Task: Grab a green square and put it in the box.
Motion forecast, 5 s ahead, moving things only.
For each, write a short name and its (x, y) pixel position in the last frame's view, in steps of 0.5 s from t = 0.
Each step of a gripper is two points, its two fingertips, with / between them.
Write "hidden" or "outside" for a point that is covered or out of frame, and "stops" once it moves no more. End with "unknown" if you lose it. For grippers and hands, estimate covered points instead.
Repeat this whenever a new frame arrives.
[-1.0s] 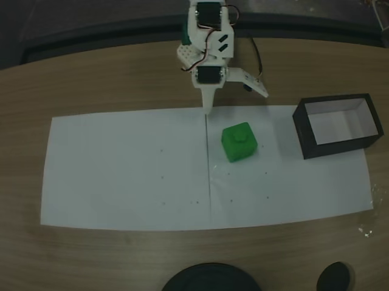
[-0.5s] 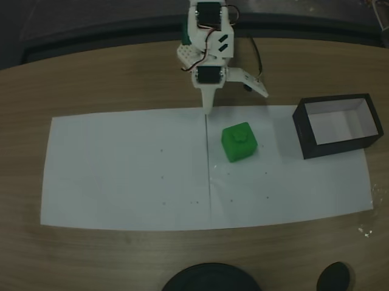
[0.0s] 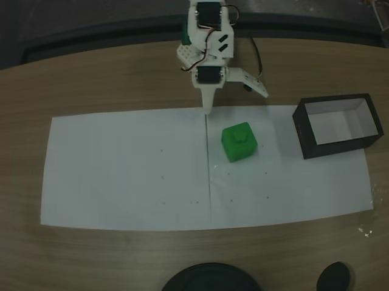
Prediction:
green toy block: (239, 142) (239, 142) (239, 142) (239, 142) (239, 142) (236, 140) (309, 118) (339, 95) (347, 100) (339, 115) (332, 121)
white robot gripper: (207, 110)/(207, 114) (201, 110)/(200, 115) (238, 84)/(258, 85) (244, 126)/(258, 150) (242, 132)/(253, 162) (239, 132)/(244, 150) (294, 104)/(322, 119) (329, 88)/(351, 92) (337, 94)/(360, 98) (333, 90)/(348, 92) (261, 46)/(265, 47)

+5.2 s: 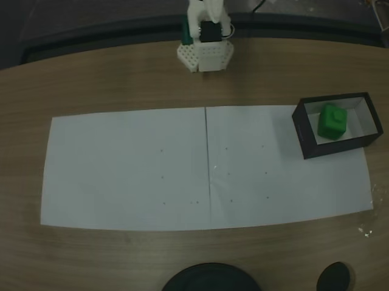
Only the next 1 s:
white robot gripper: (215, 20)/(216, 22) (212, 63)/(213, 65) (202, 114)/(202, 118)

